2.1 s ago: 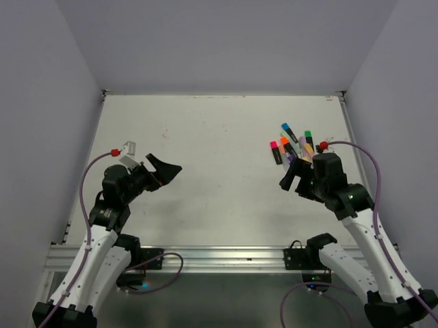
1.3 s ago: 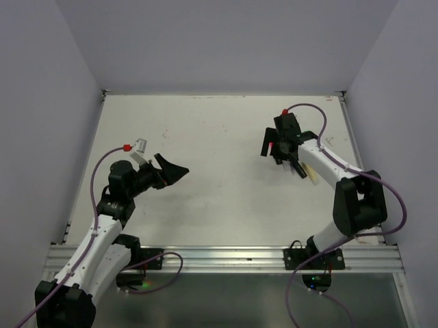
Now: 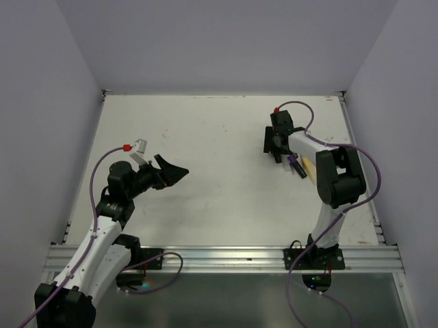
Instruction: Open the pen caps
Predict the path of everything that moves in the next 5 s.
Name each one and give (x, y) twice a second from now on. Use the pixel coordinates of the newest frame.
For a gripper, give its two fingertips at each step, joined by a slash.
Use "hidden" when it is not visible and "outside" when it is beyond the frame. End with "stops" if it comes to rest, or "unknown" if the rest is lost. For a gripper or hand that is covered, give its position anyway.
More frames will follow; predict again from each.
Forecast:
black pink-tipped highlighter body: (276, 154) (274, 153) (258, 164) (235, 178) (222, 186) (219, 186) (219, 185) (218, 185) (218, 187) stops
pink cap: hidden hidden (237, 162) (230, 167) (216, 175) (213, 175) (214, 175) (214, 174) hidden hidden hidden
robot's left gripper: (176, 173)/(187, 170) (176, 173)/(187, 170) (179, 174)/(189, 172) (199, 173)/(206, 171) (209, 172)/(215, 170) (214, 170)/(215, 169) (214, 171)/(217, 170) (216, 170)/(218, 170) (215, 174)/(216, 173) (215, 173)/(217, 172) (210, 170)/(212, 169)
robot's right gripper: (268, 151)/(278, 152) (272, 153)/(277, 154) (260, 162)/(263, 161) (231, 186)/(235, 185) (218, 188)/(222, 186) (216, 186)/(219, 185) (216, 184)/(219, 183) (215, 184)/(219, 182) (213, 186)/(218, 184) (212, 186)/(216, 184) (208, 185)/(213, 183)

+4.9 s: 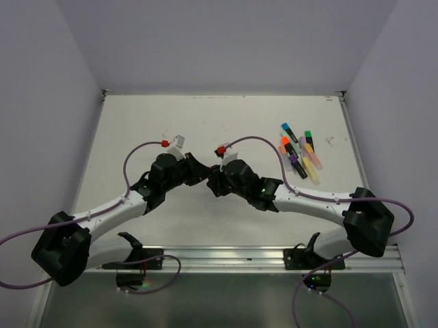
black pink-tipped highlighter body: (214, 186) (221, 201) (225, 202) (225, 194) (222, 180) (215, 172) (204, 165) (200, 159) stops
pink cap: hidden (193, 156) hidden hidden hidden (183, 178) (183, 176) (180, 172) stops
robot's left gripper: (210, 170)/(212, 169) (203, 166)/(205, 165) (192, 148)/(194, 147) (178, 157)/(180, 156) (162, 169)/(164, 168) (178, 177)/(180, 176) (183, 174)/(184, 173) (180, 171)/(181, 170) (177, 170)/(180, 168) (173, 170)/(181, 165) (160, 166)/(174, 158)
robot's right gripper: (209, 184)/(214, 182) (213, 196)/(216, 193) (223, 202)/(228, 200) (222, 195)/(227, 194) (216, 180)/(221, 178) (214, 172)/(218, 170) (200, 165)/(205, 164) (196, 158)/(200, 157) (195, 157)/(199, 155) (193, 157)/(200, 154) (201, 156)/(216, 150)

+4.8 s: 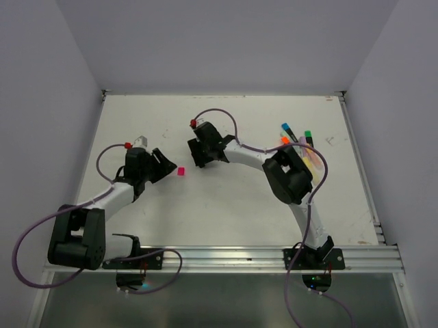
grey peach-tipped highlighter body: hidden hidden (286, 161) (286, 161) (284, 158) hidden hidden hidden (277, 148) (278, 153) (259, 160)
robot's left gripper: (166, 171)/(175, 165) (162, 163)/(179, 154) (177, 163)/(194, 157) (179, 161)/(195, 156) (180, 162)/(195, 156) (180, 163)/(195, 157) (180, 163)/(195, 157) (179, 163)/(195, 158) (179, 163)/(195, 158) (179, 162)/(195, 157) (185, 163)/(199, 158)
robot's right gripper: (196, 161)/(208, 156) (251, 137)/(270, 136) (283, 160)/(295, 161) (281, 164)/(290, 165) (281, 163)/(289, 164) (278, 157)/(287, 158) (274, 146)/(286, 146) (272, 149)/(283, 149) (273, 151)/(282, 151) (275, 151)/(279, 151) (251, 156)/(255, 154)

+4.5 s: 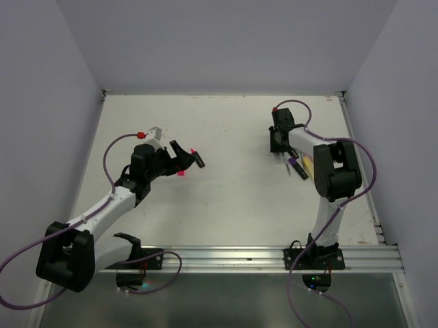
grey peach-tipped highlighter body: (278, 153) (258, 161) (237, 168) (220, 174) (216, 174) (215, 174) (213, 174) (212, 174) (212, 176) (212, 182) hidden
peach cap: hidden hidden hidden (214, 167) (211, 167) (209, 166) (208, 166) (207, 165) (199, 157) (185, 144) hidden
robot's left gripper: (179, 162)/(195, 157) (186, 163)/(199, 159) (198, 166)/(209, 160) (204, 167)/(215, 162) (208, 164)/(214, 161) (212, 163)/(213, 162) (210, 161)/(212, 160) (208, 161)/(210, 160) (204, 155)/(206, 154) (184, 138)/(186, 137) (169, 157)/(172, 156)
robot's right gripper: (274, 151)/(278, 151) (248, 156)/(252, 155) (222, 171)/(226, 169) (215, 174)/(219, 172) (212, 176)/(216, 174) (210, 175)/(214, 173) (208, 176)/(214, 173) (208, 176)/(211, 174) (205, 171)/(209, 169) (210, 187)/(213, 185) (211, 157)/(215, 156)

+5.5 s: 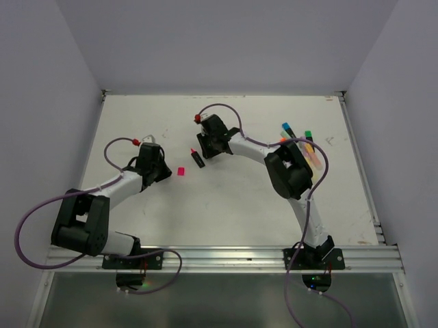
robot's left gripper: (166, 173)/(169, 172) (164, 175)/(170, 173) (161, 175)/(171, 170) (159, 174)/(171, 168) (160, 166)/(174, 159) (170, 162)/(185, 155) (177, 169)/(190, 162) (180, 169)/(192, 163) stops
robot's right gripper: (205, 155)/(209, 153) (204, 154)/(207, 152) (203, 154)/(206, 153) (202, 155)/(207, 152) (209, 154)/(225, 148) (274, 152)/(291, 152) (292, 164)/(300, 165) (293, 169)/(302, 170) (293, 168)/(305, 169) (292, 168)/(300, 168) (291, 170)/(296, 170)

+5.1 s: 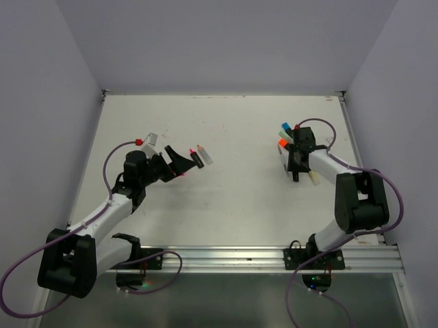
black purple-tipped highlighter body: (295, 171) (266, 162) (249, 176) (230, 178) (223, 178) (221, 177) (220, 178) (217, 179) (214, 177) (222, 177) (223, 143)
purple cap: hidden (261, 150) (243, 165) (224, 167) hidden hidden hidden hidden hidden (185, 146) hidden
robot's left gripper: (183, 169)/(195, 163) (195, 172)/(207, 166) (197, 171)/(209, 166) (206, 168)/(217, 162) (212, 168)/(220, 163) (214, 166)/(218, 164) (216, 166)/(217, 165) (212, 167)/(213, 166) (194, 149)/(195, 148) (179, 145)/(180, 144) (159, 166)/(160, 165)
robot's right gripper: (292, 169)/(298, 170) (264, 161)/(269, 160) (244, 177)/(249, 176) (224, 176)/(229, 174) (218, 178)/(222, 176) (217, 177)/(221, 175) (215, 177)/(223, 173) (213, 176)/(217, 173) (210, 179)/(215, 176) (218, 173)/(222, 171) (217, 141)/(221, 139)

